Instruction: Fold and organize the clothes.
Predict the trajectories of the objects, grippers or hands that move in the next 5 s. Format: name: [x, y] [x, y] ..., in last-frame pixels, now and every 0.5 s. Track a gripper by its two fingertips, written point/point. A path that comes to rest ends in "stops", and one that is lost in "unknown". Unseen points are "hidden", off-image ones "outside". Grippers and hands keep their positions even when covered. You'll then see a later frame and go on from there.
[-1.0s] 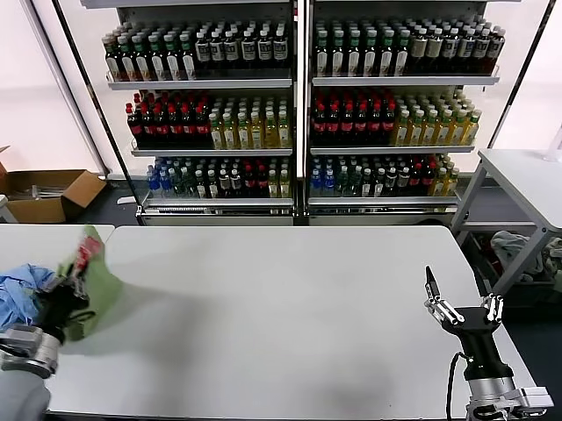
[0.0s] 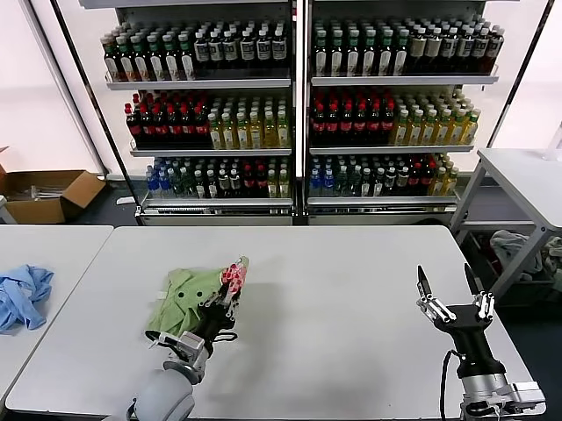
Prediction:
folded green shirt with red print: [196, 299] [206, 305] [210, 308] [210, 308] [211, 306] [213, 303] [241, 300] [269, 296] [274, 296] stops
robot's left gripper: [232, 280]/[241, 284] [217, 249]/[249, 263] [177, 247]/[220, 259] [169, 254]/[212, 266] [168, 260]/[211, 271] [170, 262]/[213, 273] [168, 264]/[210, 275] [166, 266]/[209, 276] [168, 271]/[210, 279] [160, 286]/[202, 291] [154, 305]/[196, 309]
robot's right gripper: [460, 268]/[416, 270] [422, 268]/[383, 270] [323, 285]/[290, 292] [282, 302]/[251, 310] [264, 306]/[243, 310] [253, 304]/[249, 305] [278, 293]/[275, 294] [327, 275]/[316, 278] [403, 258]/[368, 264] [471, 294]/[424, 293] [471, 319]/[424, 319]

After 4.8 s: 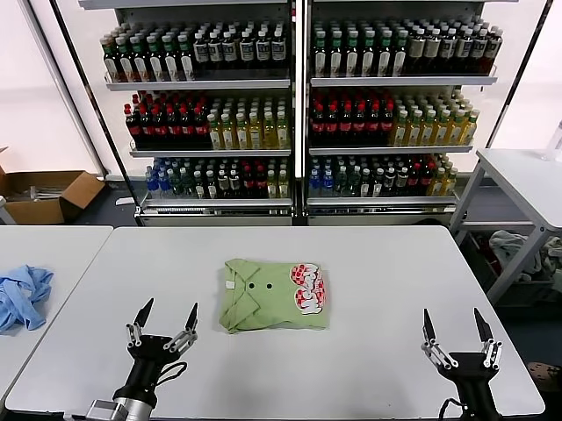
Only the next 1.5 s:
robot's left gripper: [155, 298]/[197, 302] [152, 314]/[193, 317] [150, 319]/[192, 322] [150, 320]/[192, 323]
robot's right gripper: [471, 311]/[424, 311] [470, 329]/[423, 329] [470, 339]/[423, 338] [468, 341]/[421, 341]

